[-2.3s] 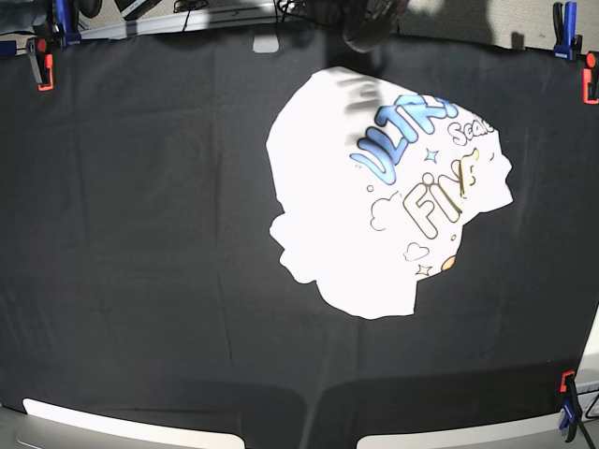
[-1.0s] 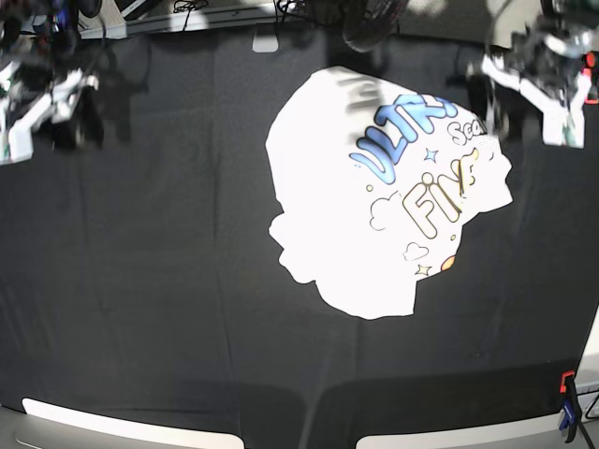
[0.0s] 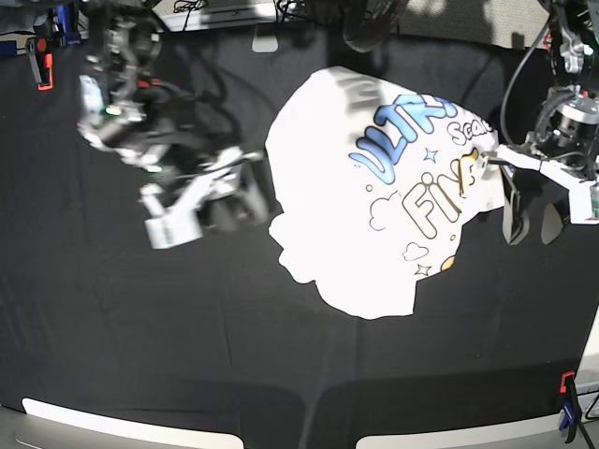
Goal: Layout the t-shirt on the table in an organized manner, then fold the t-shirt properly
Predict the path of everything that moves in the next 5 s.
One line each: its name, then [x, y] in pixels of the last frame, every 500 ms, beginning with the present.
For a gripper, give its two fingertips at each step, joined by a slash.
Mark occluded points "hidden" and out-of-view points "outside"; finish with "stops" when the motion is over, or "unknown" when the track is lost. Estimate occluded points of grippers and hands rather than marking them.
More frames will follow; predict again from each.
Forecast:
white printed t-shirt: [376, 190] [376, 190] [376, 190] [367, 194] [306, 195] [211, 195] [154, 195] stops
robot's left gripper: [547, 239]/[517, 239] [547, 239]/[517, 239] [547, 239]/[517, 239] [547, 239]/[517, 239] [547, 239]/[517, 239] [546, 239]/[516, 239] [425, 270]/[392, 254] [318, 268]/[302, 243] [305, 306]/[293, 282] [286, 275]/[276, 250] [294, 284]/[282, 260]
robot's right gripper: [259, 221]/[234, 231] [308, 226]/[284, 234] [298, 209]/[275, 215] [280, 203]/[278, 204] [125, 228]/[123, 228] outside outside outside stops

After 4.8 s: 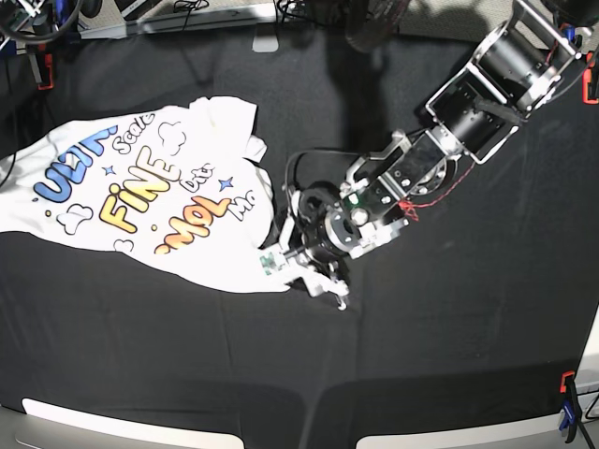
white printed t-shirt: [157, 195] [158, 196] [159, 196] [174, 225] [239, 222] [248, 211] [246, 196] [249, 227] [257, 277] [270, 293] [274, 285]
robot's left gripper: [292, 284]/[280, 260] [309, 269]/[297, 247] [309, 281]/[309, 281] [353, 341]/[353, 341] [492, 333]/[492, 333] [525, 312]/[525, 312] [425, 295]/[425, 295] [434, 356]/[434, 356] [449, 395]/[449, 395] [453, 392]/[453, 392] [448, 396]/[448, 396]
robot's right gripper: outside outside outside outside [15, 266]/[12, 268] [16, 271]/[13, 272] [42, 265]/[39, 266] [91, 345]/[89, 345] [114, 423]/[111, 423] [130, 434]/[105, 436] [125, 429]/[100, 428]

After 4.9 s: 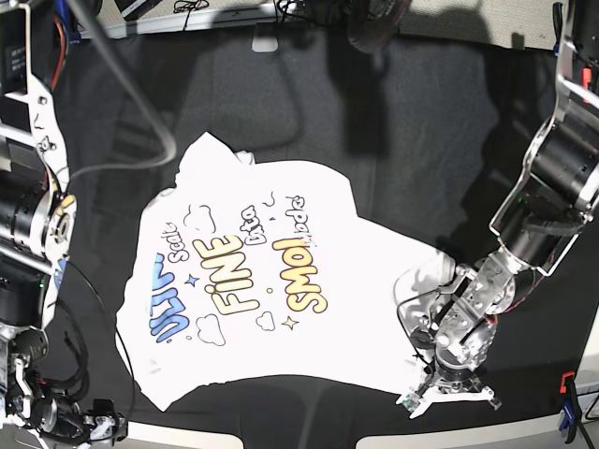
robot's left gripper: [453, 392]/[452, 392] [450, 413]/[435, 397] [454, 372]/[438, 357] [430, 286]/[411, 269] [423, 198]/[405, 181] [423, 196]/[405, 179] [423, 196]/[405, 179] [412, 201]/[394, 183] [363, 232]/[339, 215] [363, 267]/[335, 261] [367, 263]/[340, 258]
robot's right gripper: [121, 430]/[97, 430] [129, 419]/[105, 418] [174, 346]/[154, 346] [178, 272]/[154, 285] [235, 171]/[215, 200] [284, 149]/[276, 175] [285, 160]/[283, 166] [289, 231]/[289, 231] [324, 298]/[324, 298] [319, 322]/[319, 322] [343, 319]/[343, 320]

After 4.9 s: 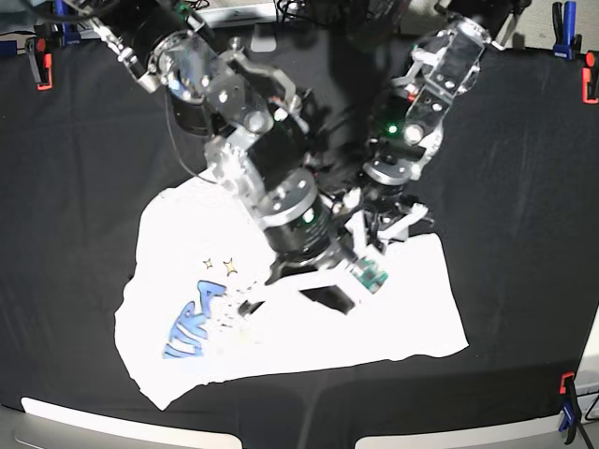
white printed t-shirt: [271, 294] [271, 294] [271, 296] [272, 298] [274, 302] [278, 299] [276, 290] [276, 288] [276, 288] [276, 288] [281, 276]
robot's left gripper: [364, 259]/[337, 253] [359, 256]/[334, 251] [367, 267]/[340, 265] [390, 252]/[390, 252] [466, 326]/[466, 325] [505, 302]/[504, 301] [500, 293]/[500, 292] stops
robot's right gripper: [350, 317]/[350, 317] [345, 317]/[345, 317] [344, 317]/[344, 317] [339, 318]/[339, 318] [303, 337]/[303, 337] [327, 265]/[325, 266] [319, 131]/[307, 150] [273, 133]/[259, 163] [270, 142]/[256, 171] [270, 150]/[256, 174] [238, 173]/[238, 174]

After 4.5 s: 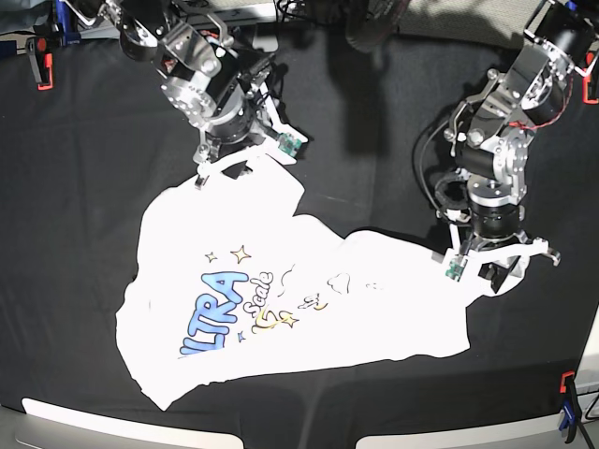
white printed t-shirt: [276, 288] [281, 276] [285, 263] [291, 245] [299, 205] [304, 174] [297, 192] [293, 203] [292, 208] [292, 208] [289, 212]
robot's left gripper: [499, 292]/[499, 292] [499, 293]/[499, 292] [510, 288]/[509, 288] [524, 224]/[523, 224] [528, 133]/[528, 132] [535, 103]/[535, 102] [497, 172]/[497, 172] [454, 223]/[453, 223] [471, 230]/[470, 229] [476, 242]/[458, 225] [520, 229]/[501, 217]
robot's right gripper: [270, 150]/[256, 174] [238, 173]/[238, 174] [211, 141]/[211, 142] [156, 86]/[156, 88] [129, 28]/[129, 30] [120, 10]/[120, 12] [114, 70]/[113, 71] [132, 114]/[131, 115] [123, 131]/[122, 132] [140, 144]/[117, 159] [59, 174]/[33, 178]

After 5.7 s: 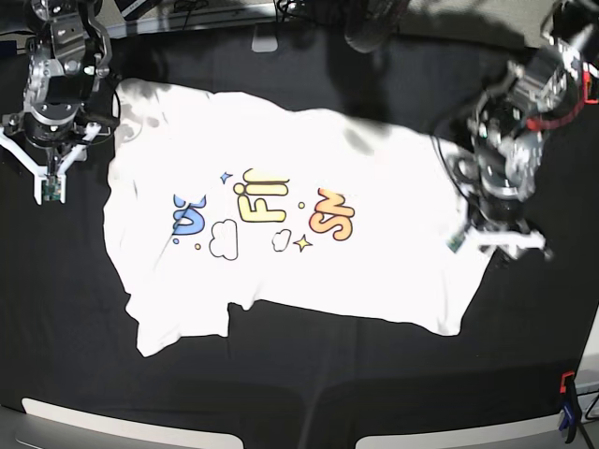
robot's left gripper: [507, 270]/[490, 256] [475, 260]/[461, 242] [449, 226]/[429, 208] [461, 172]/[444, 155] [461, 173]/[444, 156] [460, 174]/[443, 157] [459, 174]/[443, 157] [476, 162]/[459, 146] [479, 172]/[466, 154] [496, 175]/[484, 158] [495, 165]/[495, 164]
robot's right gripper: [48, 175]/[21, 177] [51, 174]/[25, 177] [121, 157]/[94, 171] [133, 72]/[112, 92] [122, 87]/[100, 103] [146, 83]/[124, 101] [142, 73]/[132, 81] [126, 103]/[124, 104] [125, 103]/[124, 105] [126, 103]/[124, 104] [114, 107]/[112, 108]

